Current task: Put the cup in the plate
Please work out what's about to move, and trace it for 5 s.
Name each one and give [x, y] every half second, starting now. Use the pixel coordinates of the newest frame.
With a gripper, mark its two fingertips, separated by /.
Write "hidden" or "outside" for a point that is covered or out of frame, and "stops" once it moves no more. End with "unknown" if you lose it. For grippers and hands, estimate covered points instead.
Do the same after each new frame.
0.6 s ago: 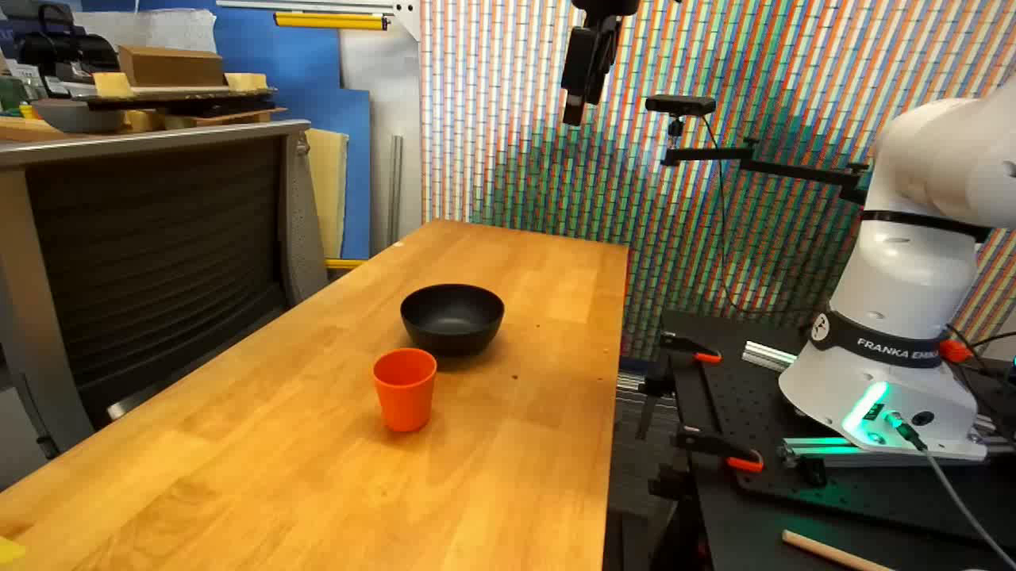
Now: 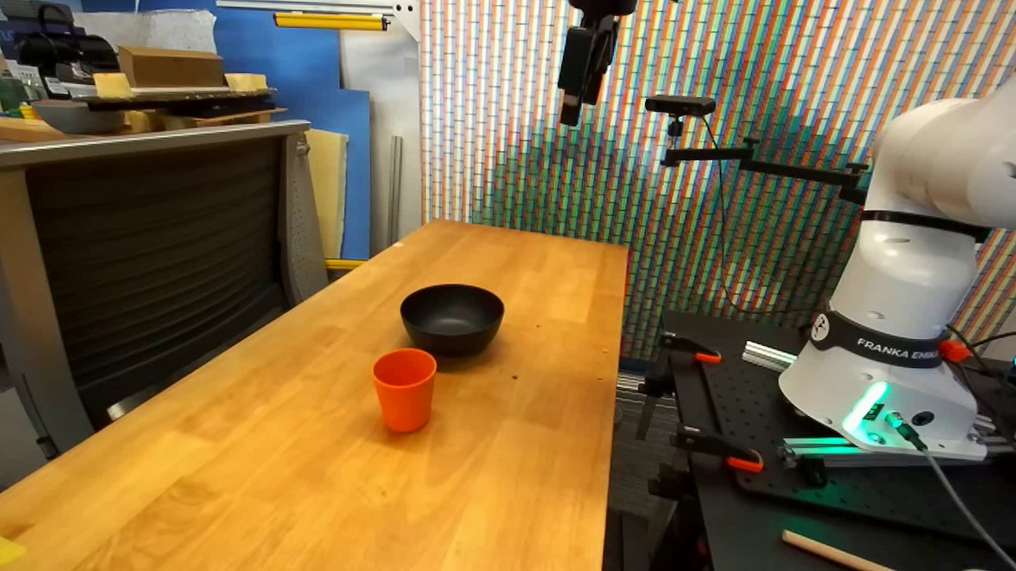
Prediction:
orange cup: [405, 390] [405, 390] [405, 390] [405, 390] [405, 390] [405, 390] [408, 374] [431, 263] [454, 259] [456, 293] [454, 312]
gripper: [587, 104]/[568, 123] [530, 177]/[508, 202] [477, 257]/[455, 290] [443, 308]/[419, 346] [437, 340]/[415, 373] [428, 370]/[421, 380] [426, 372]/[424, 374] [446, 247]/[444, 249] [473, 244]/[470, 246] [475, 296]/[473, 297] [465, 287]/[446, 300]

